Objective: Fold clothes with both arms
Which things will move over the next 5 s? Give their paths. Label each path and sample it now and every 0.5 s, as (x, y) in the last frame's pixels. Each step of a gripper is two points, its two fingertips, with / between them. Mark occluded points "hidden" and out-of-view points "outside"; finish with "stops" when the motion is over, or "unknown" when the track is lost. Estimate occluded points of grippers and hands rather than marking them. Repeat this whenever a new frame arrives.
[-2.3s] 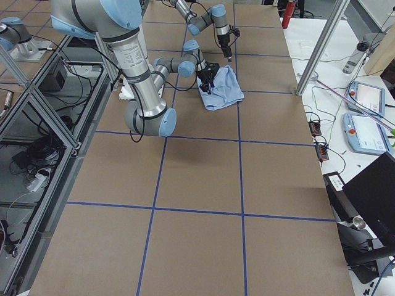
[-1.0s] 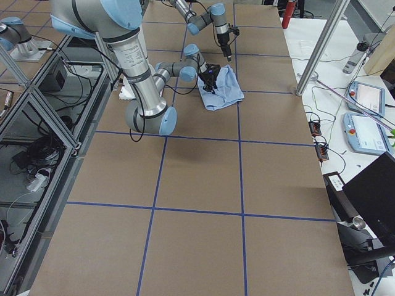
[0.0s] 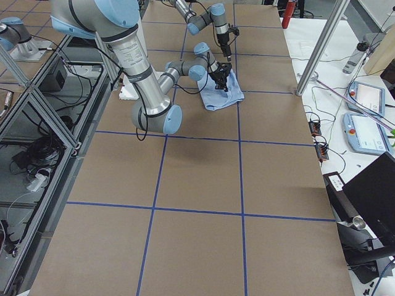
robot's left gripper: (225, 58)/(229, 62) (225, 58)/(229, 62) (224, 59)/(228, 63) (217, 64)/(221, 70) (214, 70)/(217, 77) (219, 71)/(222, 79) (231, 66)/(236, 73) (241, 59)/(246, 66) (242, 46)/(244, 52) (244, 17)/(242, 24) outside
robot's right gripper: (227, 91)/(227, 91) (238, 91)/(238, 91) (246, 86)/(245, 91) (252, 80)/(250, 91) (252, 81)/(251, 91) (252, 82)/(251, 92) (252, 83)/(250, 93) (250, 83)/(249, 93) (254, 86)/(255, 97) (263, 104)/(269, 117) (257, 150)/(266, 168)

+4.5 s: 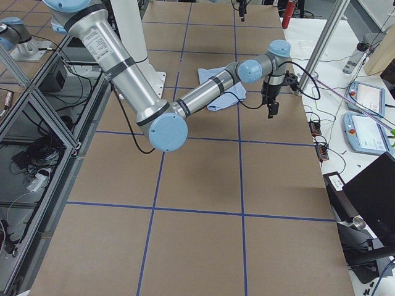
robot's left gripper: (244, 16)/(242, 23) outside outside outside stops
robot's right gripper: (263, 105)/(269, 118) (257, 151)/(265, 169) (216, 183)/(219, 204) (202, 183)/(203, 205) (203, 182)/(203, 204) (204, 182)/(204, 203) (205, 181)/(207, 203) (206, 180)/(208, 202) (208, 177)/(208, 199) stops

